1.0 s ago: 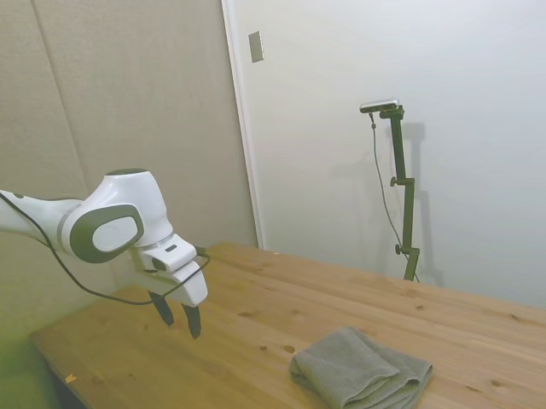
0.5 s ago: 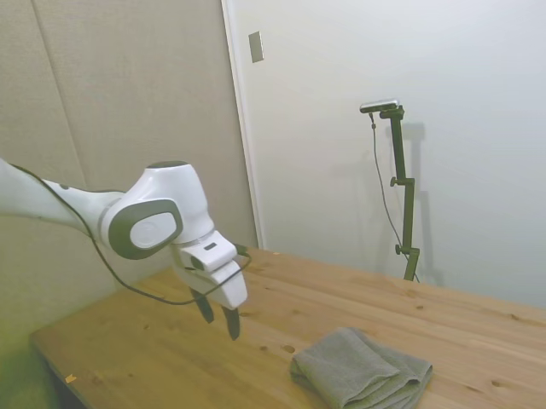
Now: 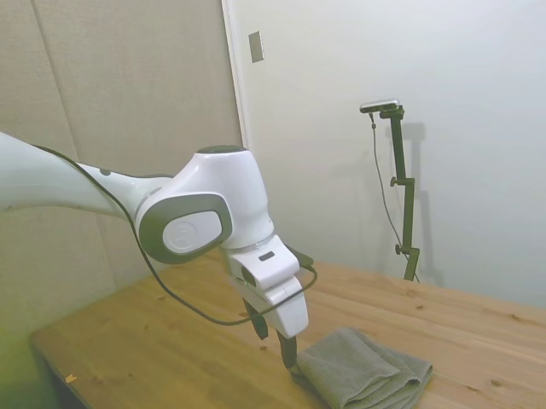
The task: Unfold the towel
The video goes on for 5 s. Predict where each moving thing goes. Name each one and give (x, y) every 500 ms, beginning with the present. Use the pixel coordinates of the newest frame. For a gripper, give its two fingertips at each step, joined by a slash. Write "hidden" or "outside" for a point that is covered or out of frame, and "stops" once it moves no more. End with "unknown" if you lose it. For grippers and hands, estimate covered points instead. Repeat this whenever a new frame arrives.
grey towel: (361, 371) (361, 371) (361, 371) (361, 371) (361, 371) (362, 371) (360, 369) (355, 363) (340, 350) (330, 351) (325, 354)
gripper: (289, 359)/(264, 334) outside/(312, 372) outside/(337, 379) outside/(329, 372) outside/(337, 385) outside/(340, 399) (352, 393)/(351, 393) (324, 322)/(324, 322) (285, 287)/(285, 287) (254, 292)/(254, 292) (247, 299)/(247, 299)

